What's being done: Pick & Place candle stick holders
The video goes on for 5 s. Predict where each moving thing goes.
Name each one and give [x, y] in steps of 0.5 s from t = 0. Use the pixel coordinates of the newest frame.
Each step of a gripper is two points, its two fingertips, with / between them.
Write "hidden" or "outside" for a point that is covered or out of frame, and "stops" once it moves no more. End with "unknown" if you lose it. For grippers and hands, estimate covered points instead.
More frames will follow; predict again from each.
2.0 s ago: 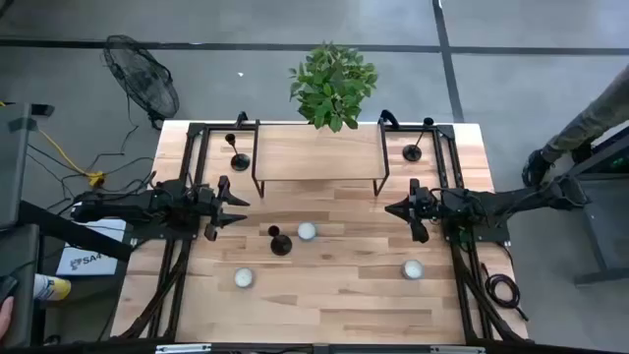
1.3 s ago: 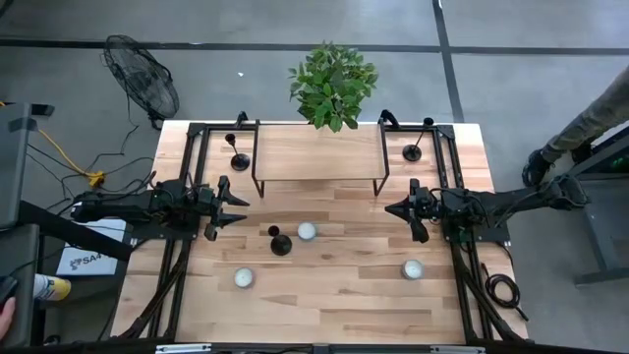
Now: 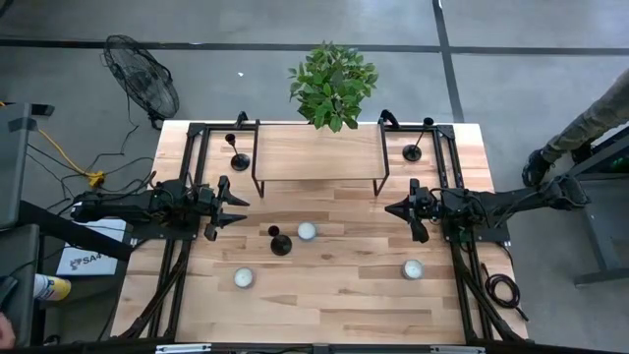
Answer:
robot's right gripper: [385, 209]/[385, 209] [385, 209]/[385, 209] [385, 208]/[385, 208] [387, 192]/[387, 191] [388, 191]/[388, 191] [396, 177]/[396, 177] [406, 166]/[408, 165] [421, 157]/[429, 155] [421, 152]/[434, 149] [421, 142]/[435, 140] [422, 138]/[435, 134]

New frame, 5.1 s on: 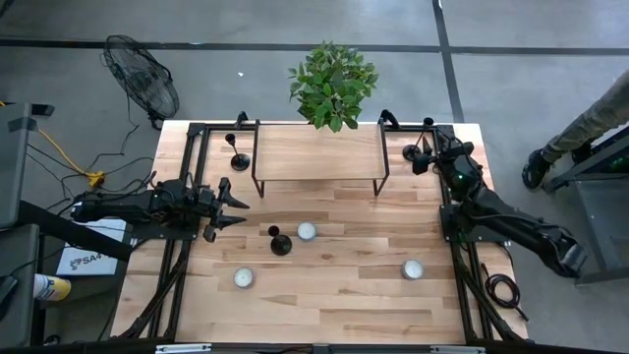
robot's right gripper: [423, 137]/[436, 133] [425, 137]/[437, 135] [416, 141]/[428, 138] [415, 136]/[427, 134] [416, 135]/[428, 133] [416, 135]/[428, 132] [417, 133]/[428, 131] [417, 132]/[428, 131] [413, 135]/[424, 133] [402, 145]/[412, 142] [399, 144]/[410, 141]

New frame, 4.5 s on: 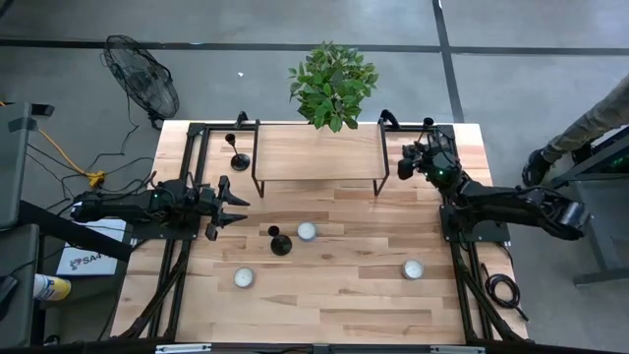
tall black candlestick holder: [418, 141] [418, 141] [418, 141] [418, 141] [418, 141] [418, 141] [417, 140] [416, 137] [415, 130] [415, 117] [413, 111]
robot's right gripper: [402, 145]/[412, 142] [399, 144]/[410, 141] [415, 141]/[427, 141] [414, 133]/[426, 133] [416, 126]/[427, 126] [418, 126]/[425, 125] [421, 125]/[422, 125] [420, 124]/[422, 124] [417, 116]/[419, 116] [419, 102]/[420, 101] [414, 95]/[416, 94]

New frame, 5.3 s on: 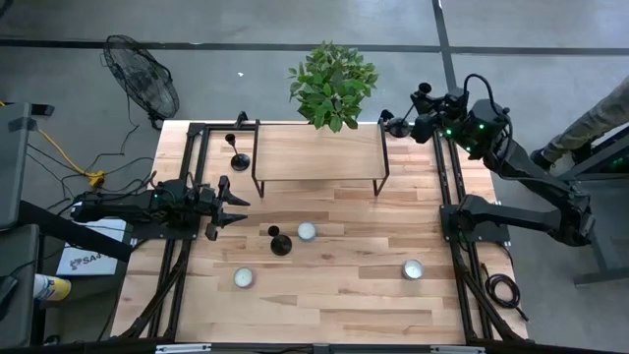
tall black candlestick holder: [410, 111] [390, 116] [372, 124] stops
robot's right gripper: [411, 95]/[412, 94] [387, 100]/[388, 99] [366, 110]/[367, 109] [366, 105]/[368, 104] [366, 106]/[367, 105] [366, 104]/[367, 103] [368, 104]/[369, 104] [368, 105]/[369, 104] [366, 108]/[370, 106] [365, 109]/[373, 105] [369, 110]/[380, 104]

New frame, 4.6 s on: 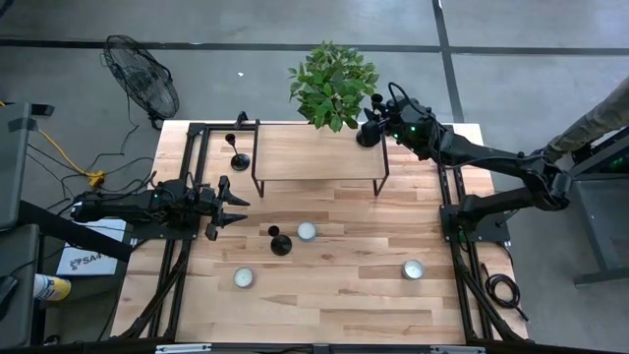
robot's left gripper: [250, 206]/[247, 217] [250, 206]/[247, 217] [250, 206]/[247, 218] [250, 206]/[247, 217] [250, 207]/[247, 218] [250, 206]/[247, 217] [250, 206]/[247, 217] [250, 206]/[247, 217] [244, 181]/[246, 191] [224, 159]/[235, 169] [220, 157]/[233, 168]
robot's right gripper: [364, 109]/[373, 104] [371, 112]/[382, 106] [378, 127]/[389, 120] [373, 153]/[381, 143] [373, 176]/[382, 164] [365, 193]/[373, 182] stops

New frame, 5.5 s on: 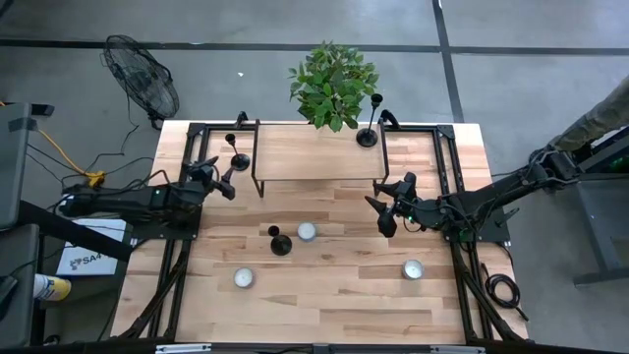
robot's left gripper: [219, 156]/[234, 165] [223, 158]/[238, 168] [221, 157]/[236, 166] [224, 156]/[238, 166] [225, 152]/[240, 162] [226, 148]/[239, 158] [228, 145]/[240, 156] [230, 145]/[242, 156] [233, 146]/[242, 153] [236, 148]/[237, 149] [238, 147]/[238, 148]

